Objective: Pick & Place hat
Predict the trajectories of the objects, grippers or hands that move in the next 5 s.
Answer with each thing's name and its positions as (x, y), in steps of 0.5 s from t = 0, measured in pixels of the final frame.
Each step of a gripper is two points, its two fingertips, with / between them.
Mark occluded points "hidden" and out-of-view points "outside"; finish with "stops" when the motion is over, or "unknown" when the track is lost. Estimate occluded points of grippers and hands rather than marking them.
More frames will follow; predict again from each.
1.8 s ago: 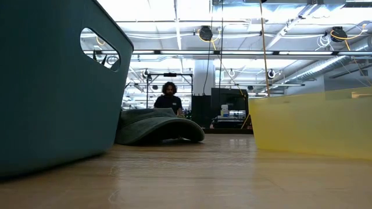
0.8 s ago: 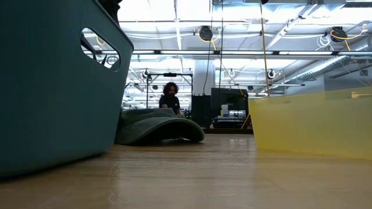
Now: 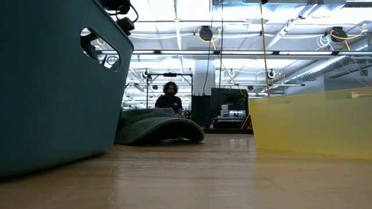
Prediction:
navy baseball cap: hidden hidden hidden hidden hidden hidden hidden hidden hidden (147, 115) (152, 104)
robot's left gripper: (114, 59)/(136, 51) (117, 66)/(138, 64) (117, 81)/(138, 82) (117, 89)/(138, 91) (114, 100)/(136, 103) (116, 109)/(139, 110) (122, 107)/(145, 106) (124, 107)/(147, 105) (130, 107)/(146, 105) (135, 106)/(140, 106) (140, 105)/(141, 105)

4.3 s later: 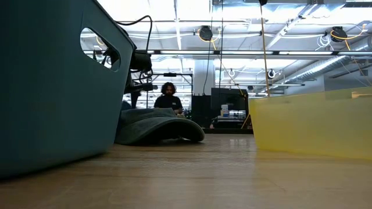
navy baseball cap: (145, 119) (150, 108) (154, 98) (159, 83) (161, 53) (171, 26) (174, 23) (177, 17) (179, 17) (185, 15) (197, 7)
robot's left gripper: (134, 106)/(142, 105) (138, 106)/(138, 106) (147, 96)/(147, 96) (153, 68)/(154, 68) (158, 42)/(159, 42) (166, 20)/(166, 20) (168, 14)/(168, 13) (171, 7)/(171, 6) (171, 6)/(171, 5) (172, 3)/outside (172, 4)/outside

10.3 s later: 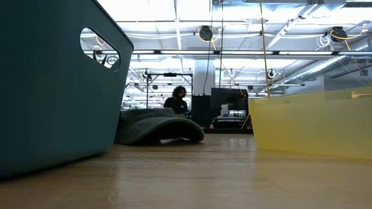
navy baseball cap: hidden hidden hidden (124, 3) (123, 8) (89, 25) (89, 20) (88, 39) hidden hidden hidden

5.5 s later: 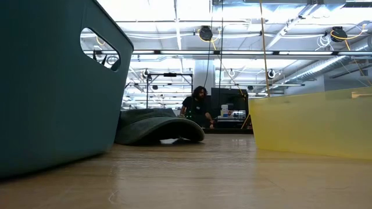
teal plastic basket: (55, 84) (58, 85) (65, 86) (70, 88) (74, 89) stops
robot's left gripper: outside outside outside outside/(11, 73) outside/(9, 59) (10, 32)/(55, 16) outside outside outside outside outside

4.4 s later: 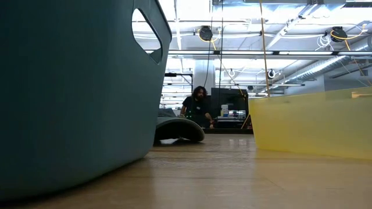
robot's left gripper: outside outside outside outside (162, 3)/outside (140, 33)/(156, 24) (131, 58)/(149, 57) (124, 79)/(141, 85) (107, 94)/(125, 106) (100, 102)/(117, 118) (100, 106)/(113, 117)

